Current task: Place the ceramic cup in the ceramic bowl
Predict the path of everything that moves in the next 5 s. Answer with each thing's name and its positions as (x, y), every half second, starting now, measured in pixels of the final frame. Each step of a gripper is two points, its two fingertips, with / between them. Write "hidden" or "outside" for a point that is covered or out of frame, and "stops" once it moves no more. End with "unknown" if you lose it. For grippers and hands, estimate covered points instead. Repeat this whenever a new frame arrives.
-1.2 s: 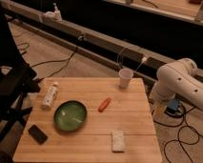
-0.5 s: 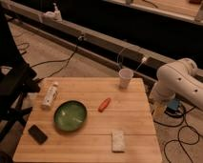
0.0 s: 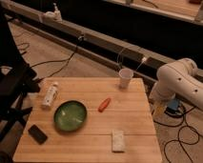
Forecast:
robot's right gripper: (156, 115)/(151, 96) (156, 115)/(151, 96) (154, 113)/(150, 95) (147, 99)/(145, 81) (135, 87)/(134, 70) (132, 86)/(132, 70) (132, 82)/(134, 67) (129, 81)/(133, 68) (125, 83)/(129, 70) (124, 87)/(127, 76) (125, 83)/(125, 81)

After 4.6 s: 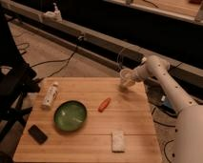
translucent plastic cup: (126, 78) (126, 78) (118, 71) (108, 67) (94, 76) (93, 80) (86, 85) (77, 94) (70, 104) (68, 109) (69, 107)
robot's right gripper: (124, 86)/(127, 77) (125, 82)/(125, 81) (122, 75)/(122, 74) (110, 72)/(110, 71) (97, 81)/(97, 80) (97, 85)/(96, 84) (92, 88)/(91, 87) (82, 99)/(81, 97) (75, 108)/(74, 107) (73, 113)/(72, 112) (76, 115)/(69, 105)

